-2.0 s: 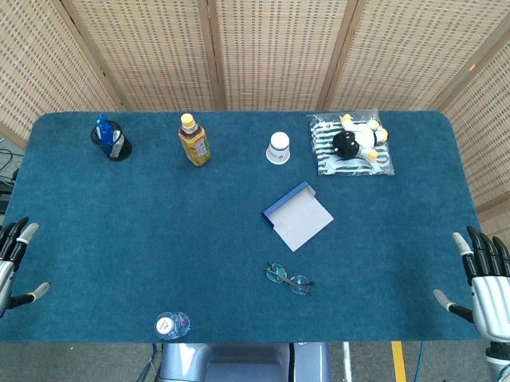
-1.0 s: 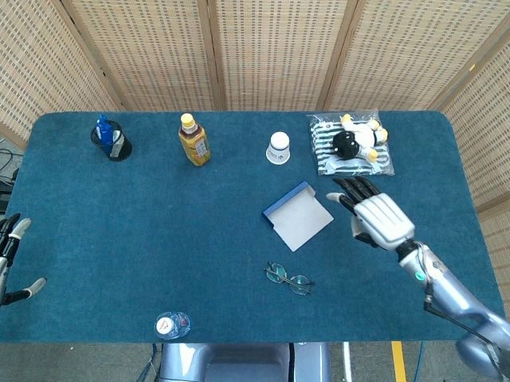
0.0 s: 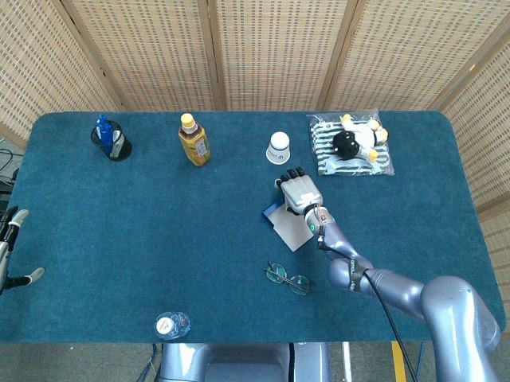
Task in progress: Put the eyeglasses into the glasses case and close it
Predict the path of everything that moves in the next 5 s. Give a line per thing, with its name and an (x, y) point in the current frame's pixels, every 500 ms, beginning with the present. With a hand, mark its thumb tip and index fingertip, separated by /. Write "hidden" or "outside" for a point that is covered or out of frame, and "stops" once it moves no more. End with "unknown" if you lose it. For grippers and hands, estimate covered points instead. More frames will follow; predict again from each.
blue folding glasses case: (298, 216) (301, 221) (305, 229) stops
thin-rimmed eyeglasses: (288, 279) (288, 279) (288, 279) (288, 279) (288, 279) (288, 279) (288, 279) (288, 279) (289, 273) (289, 262) (299, 232)
right robot hand: (288, 209)/(277, 185) (307, 213)/(295, 189) (325, 223)/(313, 198) (324, 229)/(310, 199) (311, 249)/(299, 219) (300, 278)/(294, 257) (295, 287)/(289, 270) (294, 285)/(290, 273) (292, 278)/(290, 269) (290, 266)/(290, 258) (305, 245)/(299, 227)

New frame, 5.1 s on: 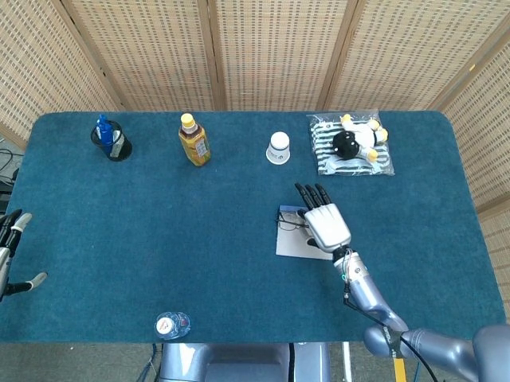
thin-rimmed eyeglasses: (301, 225) (305, 219) (316, 228) (316, 225) (313, 221) (308, 222) (304, 227) (304, 227) (304, 226) (305, 222) (305, 220)
right robot hand: (308, 240)/(301, 220) (314, 234)/(307, 214) (324, 242)/(316, 222) (324, 239)/(316, 220) (320, 236)/(314, 216) (315, 236)/(309, 215) (314, 240)/(304, 208) (313, 238)/(299, 196) (312, 236)/(298, 192) (313, 231)/(300, 186) (305, 238)/(291, 197)

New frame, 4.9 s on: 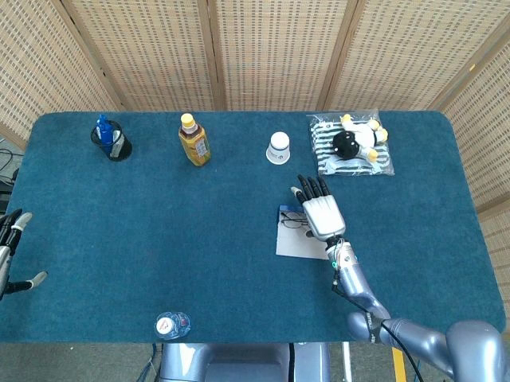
blue folding glasses case: (306, 232) (306, 232) (306, 232) (306, 232) (306, 232) (306, 222) (306, 213) (306, 212) (307, 214) (310, 226) (315, 251)
thin-rimmed eyeglasses: (305, 220) (305, 220) (305, 220) (305, 220) (305, 220) (304, 213) (304, 209) (304, 209) (305, 210) (307, 222) (312, 249)
right robot hand: (308, 234)/(292, 189) (295, 256)/(287, 231) (297, 263)/(287, 238) (299, 262)/(288, 239) (301, 259)/(288, 238) (304, 250)/(293, 232) (304, 234)/(295, 216) (305, 232)/(297, 215) (306, 234)/(299, 217) (310, 245)/(303, 229) (317, 270)/(308, 255)

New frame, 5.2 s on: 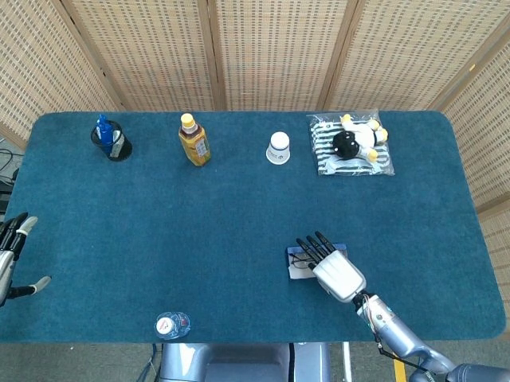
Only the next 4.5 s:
blue folding glasses case: (317, 261) (317, 245) (319, 234) (324, 222) (326, 220) (328, 218) (328, 218) (328, 218) (327, 222) (326, 226)
thin-rimmed eyeglasses: (314, 259) (315, 245) (317, 235) (322, 222) hidden hidden hidden hidden hidden hidden
right robot hand: (320, 279)/(310, 265) (318, 259)/(310, 245) (320, 245)/(312, 231) (324, 230)/(317, 213) (328, 227)/(320, 204) (331, 224)/(320, 185) (329, 222)/(315, 175) (330, 236)/(316, 189) (329, 240)/(317, 199) (326, 240)/(318, 206)

